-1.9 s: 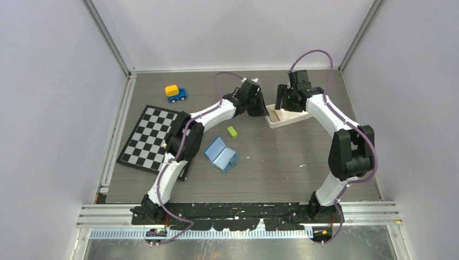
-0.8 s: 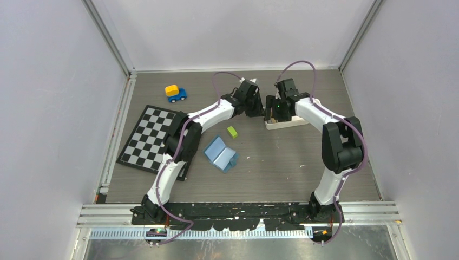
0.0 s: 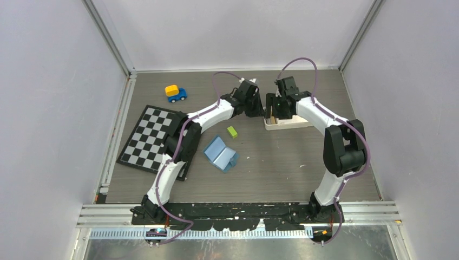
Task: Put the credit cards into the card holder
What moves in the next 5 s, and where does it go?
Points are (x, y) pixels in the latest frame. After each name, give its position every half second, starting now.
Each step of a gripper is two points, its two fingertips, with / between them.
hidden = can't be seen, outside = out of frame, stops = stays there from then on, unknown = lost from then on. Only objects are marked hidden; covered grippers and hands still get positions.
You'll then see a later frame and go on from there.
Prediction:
robot's right gripper: (266, 117)/(279, 118) (267, 117)/(280, 118) (267, 121)/(279, 122) (274, 118)/(286, 119) (277, 117)/(289, 118) (272, 116)/(285, 117) (266, 121)/(279, 122) (269, 121)/(281, 121) (274, 120)/(280, 120) stops

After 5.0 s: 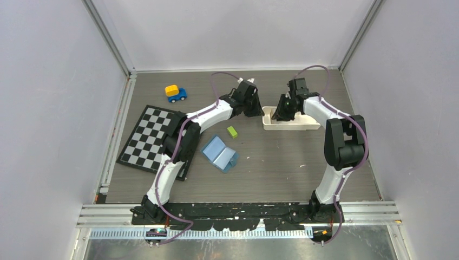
white rectangular tray: (291, 118) (291, 118) (291, 118) (294, 119) (295, 121) (296, 121) (297, 121) (300, 121) (304, 121) stops
orange credit card: (273, 115) (273, 116) (273, 118) (275, 119) (277, 120) (277, 120) (278, 121) (281, 121) (283, 121) (283, 120) (282, 116)
robot's left gripper: (263, 115)/(264, 114) (263, 115)/(264, 114) (263, 115)/(264, 114) (264, 115)/(265, 115) (265, 116)/(266, 115) (266, 116)/(267, 116) (266, 116)/(268, 116) (264, 117)/(269, 117) (262, 118)/(268, 117) (250, 113)/(262, 114) (218, 137)/(233, 138)
robot's right gripper: (274, 118)/(277, 119) (275, 118)/(277, 119) (273, 117)/(282, 118) (275, 118)/(284, 119) (277, 119)/(285, 119) (278, 120)/(286, 120) (278, 119)/(287, 119) (282, 118)/(289, 118) (286, 118)/(286, 118) (285, 116)/(285, 116) (283, 109)/(283, 109)

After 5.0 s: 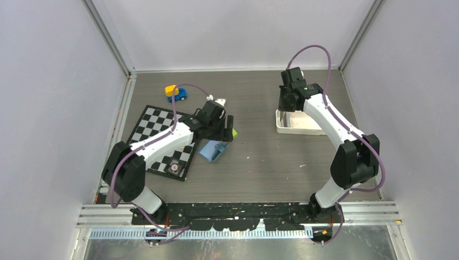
blue card holder: (214, 150) (213, 150) (226, 159) (226, 158) (226, 157) (227, 158) (231, 160) stops
orange credit card: (282, 116) (278, 116) (278, 118) (266, 125) (246, 131) (242, 135) (242, 134) (242, 139) (245, 154) (243, 158) (242, 158)
robot's left gripper: (218, 136)/(233, 138) (216, 147)/(231, 147) (246, 161)/(258, 162) (248, 147)/(261, 151) (209, 144)/(225, 144) (214, 160)/(228, 158) (232, 163)/(243, 163) (235, 166)/(246, 167) (232, 163)/(245, 165) (215, 152)/(232, 154) (213, 156)/(222, 156)
robot's right gripper: (283, 109)/(283, 109) (279, 111)/(279, 111) (280, 113)/(280, 113) (271, 123)/(271, 123) (245, 129)/(245, 129) (245, 135)/(245, 135) (245, 135)/(245, 135) (242, 141)/(242, 141) (245, 157)/(245, 157) stops

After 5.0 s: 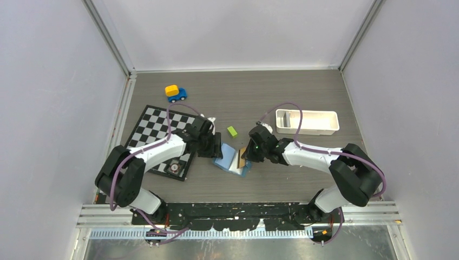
orange credit card: (242, 158) (239, 161) (238, 161) (238, 162) (237, 162) (237, 159) (236, 158) (235, 158) (235, 158) (233, 159) (230, 159)
robot's right gripper: (243, 157)/(243, 157) (240, 160)/(240, 160) (239, 160)/(239, 160) (239, 160)/(239, 160) (240, 162)/(240, 162) (239, 159)/(239, 159) (238, 157)/(238, 157) (237, 158)/(237, 158) (237, 158)/(237, 158) (234, 159)/(234, 159) (231, 159)/(231, 159)

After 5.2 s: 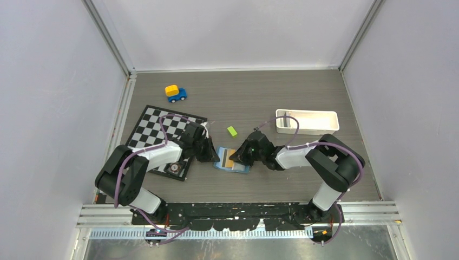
robot's right gripper: (230, 158)/(231, 159) (232, 159)/(238, 162) (234, 160)/(240, 163) (231, 161)/(235, 163) (228, 161)/(233, 163) (227, 161)/(230, 163) stops

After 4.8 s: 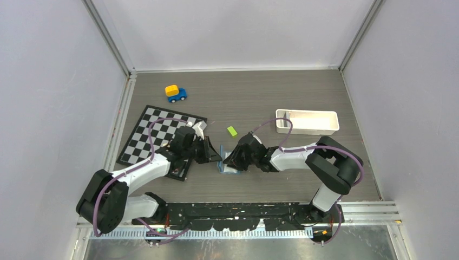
robot's left gripper: (220, 159)/(221, 158) (221, 159)/(222, 158) (222, 159)/(224, 158) (223, 159)/(224, 159) (217, 158)/(218, 158) (219, 159)/(220, 158) (215, 158)/(216, 158) (210, 161)/(211, 160) stops
robot's right gripper: (224, 162)/(227, 165) (224, 162)/(228, 165) (224, 162)/(228, 165) (224, 162)/(228, 165) (224, 162)/(228, 165) (224, 162)/(228, 165) (229, 161)/(234, 165) (243, 154)/(255, 159) (282, 120)/(298, 124) (284, 123)/(299, 124) (287, 123)/(300, 123)

